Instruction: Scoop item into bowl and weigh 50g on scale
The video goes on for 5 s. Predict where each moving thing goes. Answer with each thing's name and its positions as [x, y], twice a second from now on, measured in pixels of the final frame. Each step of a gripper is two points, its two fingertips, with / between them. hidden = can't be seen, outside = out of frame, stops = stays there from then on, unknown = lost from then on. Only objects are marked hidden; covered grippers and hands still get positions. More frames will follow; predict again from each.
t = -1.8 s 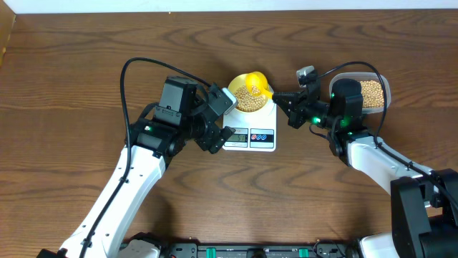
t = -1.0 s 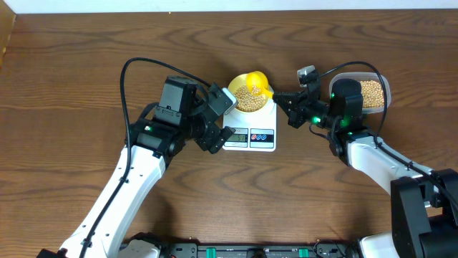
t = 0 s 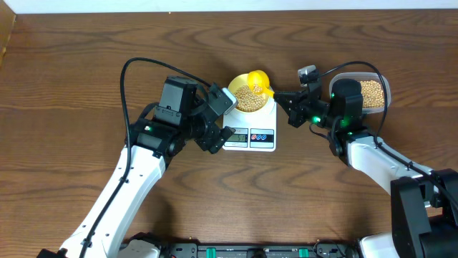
robot's right gripper: [275, 95]/[275, 95] [275, 95]/[275, 95] [276, 95]/[276, 95] [276, 95]/[276, 95] [276, 95]/[276, 95] [278, 93]/[278, 93] [277, 94]/[277, 94] [275, 98]/[275, 98] [277, 98]/[277, 98] [276, 98]/[276, 98] [267, 101]/[267, 101]

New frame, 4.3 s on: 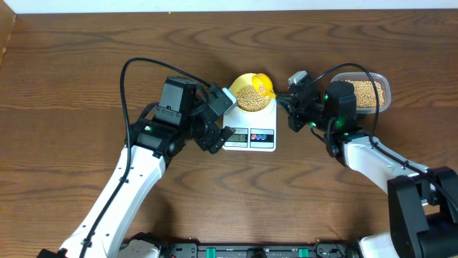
yellow plastic scoop: [264, 86] [261, 82] [258, 78] [255, 74] [263, 69] [266, 70] [269, 71] [270, 73] [268, 74] [255, 85] [260, 86]
robot's right gripper: [277, 98]/[277, 98] [269, 102]/[269, 102] [267, 95]/[267, 95] [271, 87]/[271, 87] [279, 83]/[279, 83] [280, 74]/[280, 74] [283, 76]/[283, 76] [285, 85]/[285, 85] [284, 84]/[284, 84] [269, 94]/[269, 94] [275, 95]/[275, 95]

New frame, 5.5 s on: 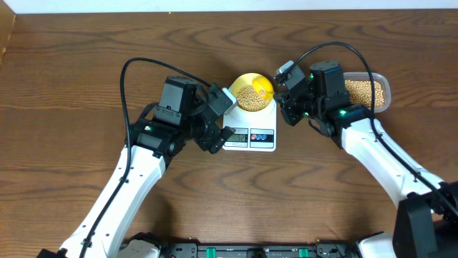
yellow plastic scoop: [264, 88] [263, 90] [258, 94] [250, 99] [249, 99] [254, 93] [258, 86] [258, 86] [248, 90] [250, 87] [250, 85]
robot's right gripper: [275, 97]/[275, 97] [274, 98]/[274, 98] [268, 104]/[268, 104] [261, 108]/[261, 108] [260, 109]/[260, 109] [272, 95]/[272, 95] [272, 93]/[272, 93] [271, 94]/[271, 94] [263, 97]/[263, 97] [266, 96]/[266, 96] [266, 93]/[266, 93]

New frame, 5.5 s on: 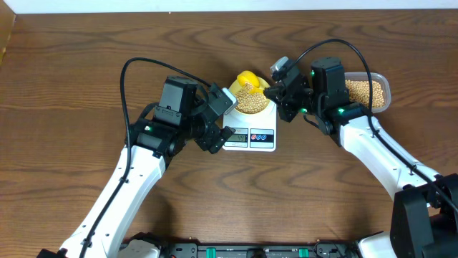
yellow plastic scoop: [250, 83] [250, 84] [249, 84] [253, 75] [259, 87] [259, 91] [251, 95] [247, 97] [249, 91] [245, 91] [250, 88]
robot's right gripper: [265, 92]/[265, 92] [264, 93]/[264, 93] [264, 93]/[264, 93] [269, 84]/[269, 84] [273, 95]/[273, 95] [271, 99]/[271, 99] [264, 105]/[264, 105] [259, 109]/[259, 109] [263, 99]/[263, 99] [261, 99]/[261, 99] [266, 96]/[266, 96]

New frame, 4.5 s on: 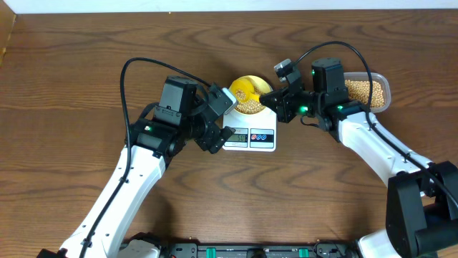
yellow plastic scoop: [245, 91] [250, 88] [250, 79] [271, 58] [312, 38] [343, 35] [354, 50] [363, 67] [370, 83] stops
robot's right gripper: [261, 99]/[261, 99] [266, 96]/[266, 96] [265, 90]/[265, 90] [284, 67]/[284, 67] [327, 54]/[327, 54] [358, 52]/[358, 52] [364, 63]/[364, 63] [371, 78]/[371, 78] [376, 95]/[376, 95] [383, 97]/[383, 97] [375, 96]/[375, 96]

